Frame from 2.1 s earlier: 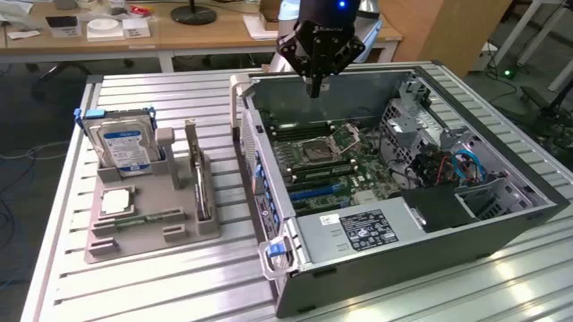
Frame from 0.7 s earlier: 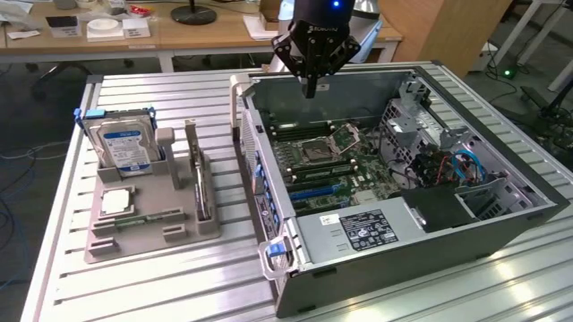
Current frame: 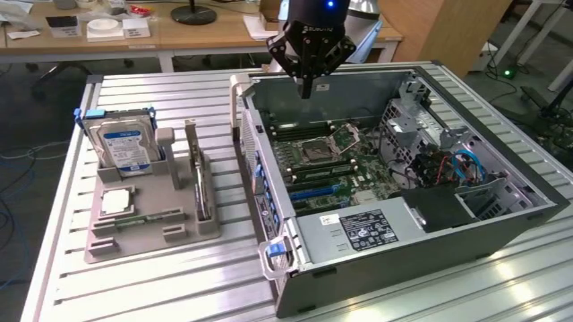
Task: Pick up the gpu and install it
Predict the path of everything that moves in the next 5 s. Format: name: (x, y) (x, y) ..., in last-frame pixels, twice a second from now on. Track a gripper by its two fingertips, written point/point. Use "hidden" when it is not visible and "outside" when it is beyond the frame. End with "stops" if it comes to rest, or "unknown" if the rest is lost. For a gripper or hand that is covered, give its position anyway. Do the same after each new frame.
gripper: (304, 95)/(303, 95) (301, 96)/(301, 96) (299, 96)/(299, 96) (297, 96)/(297, 96) (295, 96)/(295, 96) (293, 97)/(293, 97) (291, 97)/(291, 97) (289, 97)/(289, 97) (287, 97)/(287, 97) (284, 98)/(284, 98) (281, 98)/(281, 98)

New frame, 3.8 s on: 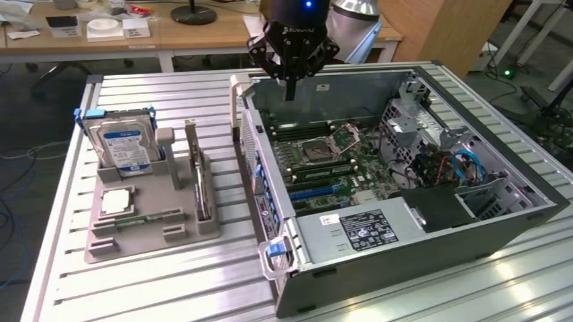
gripper: (288, 97)/(287, 97) (285, 98)/(285, 98) (282, 98)/(282, 98) (279, 99)/(279, 99) (276, 99)/(276, 99) (273, 99)/(273, 99) (270, 100)/(269, 100) (265, 100)/(265, 100) (260, 101)/(260, 101) (253, 102)/(253, 102) (246, 103)/(246, 103)

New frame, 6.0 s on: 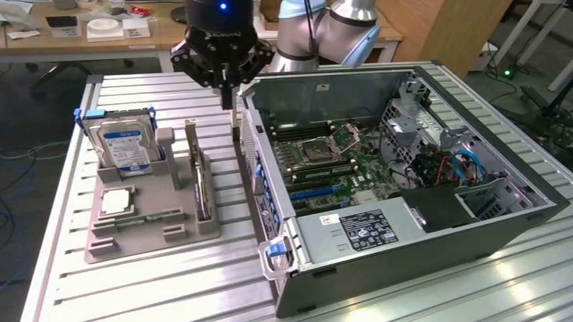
gripper: (227, 106)/(227, 106) (217, 108)/(217, 108) (207, 109)/(207, 109) (197, 110)/(197, 110) (187, 112)/(187, 112) (184, 112)/(184, 112) (184, 112)/(184, 112) (184, 112)/(184, 112) (186, 112)/(181, 113) (194, 111)/(174, 113) (200, 109)/(167, 113)

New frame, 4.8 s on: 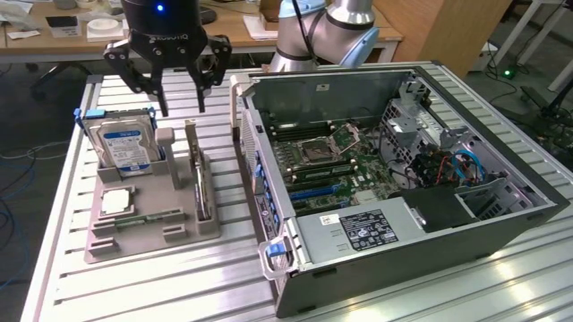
gripper: (197, 110)/(170, 113) (203, 108)/(163, 112) (203, 109)/(163, 113) (203, 114)/(162, 119) (208, 118)/(159, 125) (209, 123)/(161, 129) (209, 125)/(162, 132) (209, 130)/(163, 137) (210, 135)/(165, 141) (211, 141)/(166, 148) (212, 146)/(167, 153)

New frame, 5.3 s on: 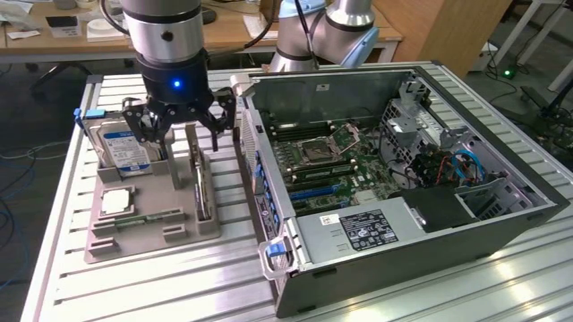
gripper: (212, 149)/(168, 155) (213, 152)/(170, 158) (213, 154)/(171, 161) (214, 158)/(172, 164) (214, 161)/(173, 168) (214, 165)/(174, 172) (215, 168)/(175, 175) (215, 172)/(175, 179) (215, 175)/(176, 182) (216, 180)/(177, 186) (216, 183)/(178, 190)

